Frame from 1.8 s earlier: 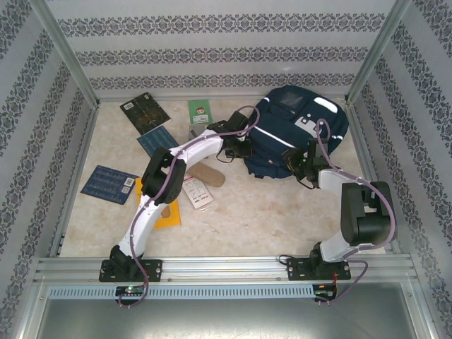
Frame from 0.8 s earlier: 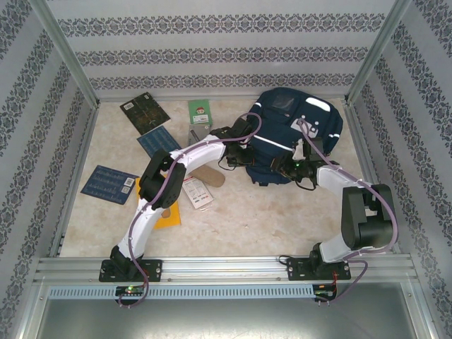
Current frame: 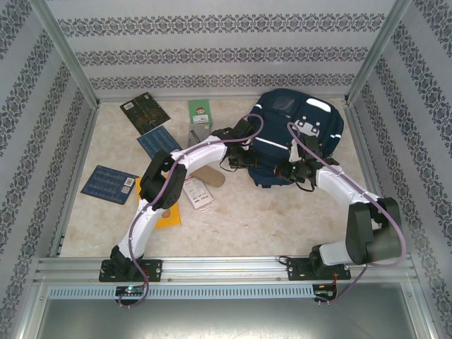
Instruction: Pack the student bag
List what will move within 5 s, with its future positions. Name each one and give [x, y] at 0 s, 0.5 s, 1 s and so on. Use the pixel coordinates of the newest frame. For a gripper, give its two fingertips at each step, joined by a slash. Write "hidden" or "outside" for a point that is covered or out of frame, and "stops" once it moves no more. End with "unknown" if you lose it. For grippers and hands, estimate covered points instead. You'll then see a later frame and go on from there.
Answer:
robot's left gripper: [250, 166]/[252, 166] [251, 167]/[253, 167] [248, 164]/[257, 164] [268, 174]/[274, 178] [275, 170]/[280, 175] [273, 173]/[279, 179] [274, 177]/[277, 180] [276, 176]/[276, 176] [276, 168]/[276, 168] [274, 174]/[276, 175] [274, 172]/[278, 173]
robot's right gripper: [277, 172]/[277, 172] [276, 152]/[276, 152] [291, 166]/[294, 168] [300, 167]/[304, 171] [300, 169]/[305, 173] [300, 169]/[305, 173] [300, 169]/[305, 173] [299, 169]/[304, 173] [294, 173]/[299, 178] [290, 176]/[295, 182] [288, 177]/[293, 182]

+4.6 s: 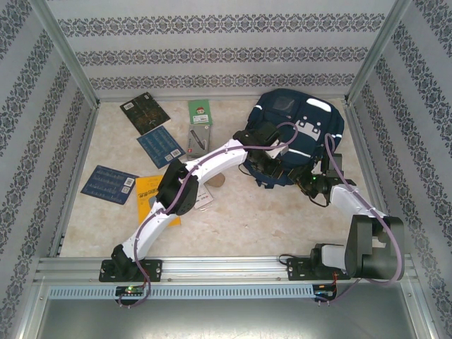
robot's left gripper: [274, 174]/[277, 175] [274, 171]/[278, 173] [272, 171]/[277, 173] [273, 173]/[274, 173] [274, 166]/[274, 166] [267, 164]/[267, 164] [255, 162]/[259, 164] [264, 163]/[270, 166] [264, 168]/[270, 171] [266, 170]/[266, 171] [261, 169]/[262, 169]
robot's right gripper: [290, 176]/[295, 182] [288, 177]/[293, 182] [288, 176]/[293, 181] [289, 175]/[294, 181] [284, 171]/[289, 178] [281, 172]/[281, 172] [282, 171]/[284, 174] [283, 171]/[285, 175] [283, 171]/[285, 175] [284, 173]/[286, 176] [287, 165]/[291, 173]

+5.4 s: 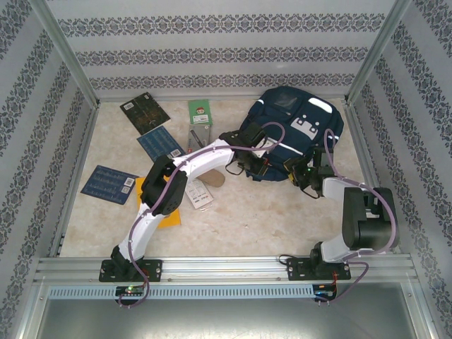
navy backpack: [292, 133] [294, 133] [284, 134] [274, 135] [270, 138] [267, 140] [267, 139] [265, 136] [264, 133] [264, 132] [267, 139]
robot's left gripper: [262, 172]/[262, 172] [254, 169]/[255, 170] [234, 150]/[235, 150] [243, 168]/[243, 168] [268, 184]/[269, 184] [268, 185]/[269, 185] [265, 182]/[265, 182] [237, 162]/[237, 162] [224, 151]/[224, 151] [219, 149]/[229, 151] [223, 150]/[233, 151]
robot's right gripper: [286, 165]/[289, 172] [298, 163]/[298, 163] [303, 164]/[303, 164] [309, 145]/[310, 147] [300, 151]/[307, 159] [286, 171]/[291, 182] [288, 175]/[288, 175] [295, 171]/[295, 171] [294, 170]/[296, 172] [284, 143]/[289, 146] [273, 169]/[277, 170]

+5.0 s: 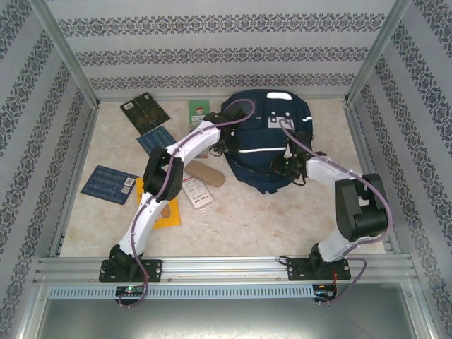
navy backpack: [267, 139] [285, 155] stops
yellow picture book: [157, 202] [157, 202] [157, 202] [157, 202] [157, 202] [157, 202] [157, 202] [159, 201] [162, 198] [165, 196] [177, 173]
robot's left gripper: [223, 150]/[233, 151] [227, 147]/[237, 147] [204, 138]/[224, 138] [147, 175]/[169, 167] [135, 198]/[146, 190] [134, 213]/[141, 206] [138, 212]/[141, 210] [138, 212]/[141, 210] [138, 212]/[140, 210] [140, 212]/[144, 207] [149, 183]/[160, 167]
robot's right gripper: [273, 168]/[277, 169] [247, 183]/[252, 184] [241, 169]/[250, 170] [207, 180]/[217, 180] [184, 194]/[195, 194] [171, 196]/[182, 196] [167, 200]/[177, 200] [168, 196]/[175, 198] [165, 192]/[170, 194] [166, 200]/[168, 200] [185, 179]/[187, 180]

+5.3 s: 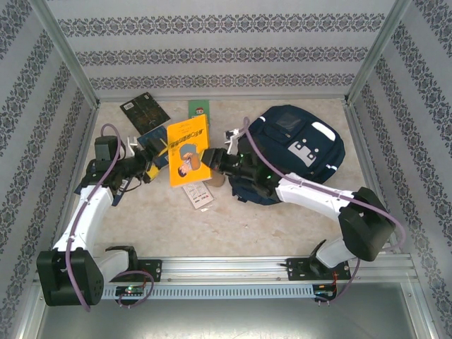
navy backpack: [285, 155] [285, 155] [285, 155] [285, 155] [285, 155] [285, 154] [281, 154] [273, 153] [268, 152] [269, 153] [275, 156]
yellow picture book: [189, 150] [198, 132] [197, 137] [196, 142] [195, 146] [195, 147] [206, 149] [230, 150] hidden hidden hidden
robot's left gripper: [160, 167]/[168, 148] [183, 154]/[188, 137] [189, 134]/[189, 132] [187, 145]/[188, 142] [186, 147]/[188, 144] [186, 148]/[187, 145] [192, 153]/[193, 150] [221, 151]/[223, 149] [255, 141]/[257, 139] [277, 155]/[279, 153] [260, 158]/[279, 148]
robot's right gripper: [200, 156]/[201, 157] [210, 136]/[210, 138] [213, 139]/[213, 141] [245, 150]/[253, 152] [257, 176]/[267, 169] [263, 173]/[263, 173] [261, 148]/[261, 148] [268, 132]/[268, 132] [264, 130]/[264, 130] [269, 127]/[269, 127] [275, 127]/[275, 127]

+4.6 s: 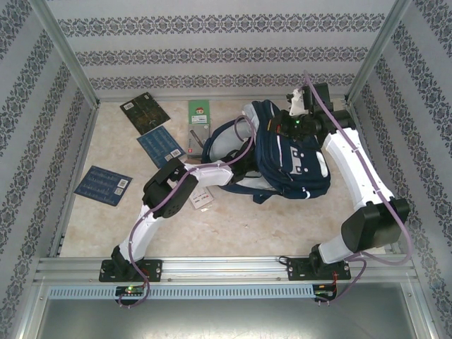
navy backpack: [269, 153] [276, 156] [284, 160] [291, 165] stops
dark navy book: [103, 186] [103, 186] [103, 186] [103, 186] [103, 186] [112, 185] [127, 189] [142, 195] [151, 198] stops
robot's left gripper: [275, 157]/[281, 153] [254, 157]/[274, 147] [219, 155]/[242, 145] [143, 164]/[164, 149] [120, 181]/[138, 164] [128, 183]/[143, 164] [168, 200]/[185, 183] [147, 201]/[158, 187] [137, 213]/[142, 208] stops
robot's right gripper: [270, 128]/[270, 128] [276, 129]/[276, 129] [280, 140]/[280, 140] [260, 144]/[269, 145] [226, 155]/[235, 154] [216, 162]/[226, 161] [209, 164]/[218, 163] [191, 175]/[200, 174] [169, 182]/[176, 181] [165, 188]/[172, 187] [162, 188]/[167, 188]

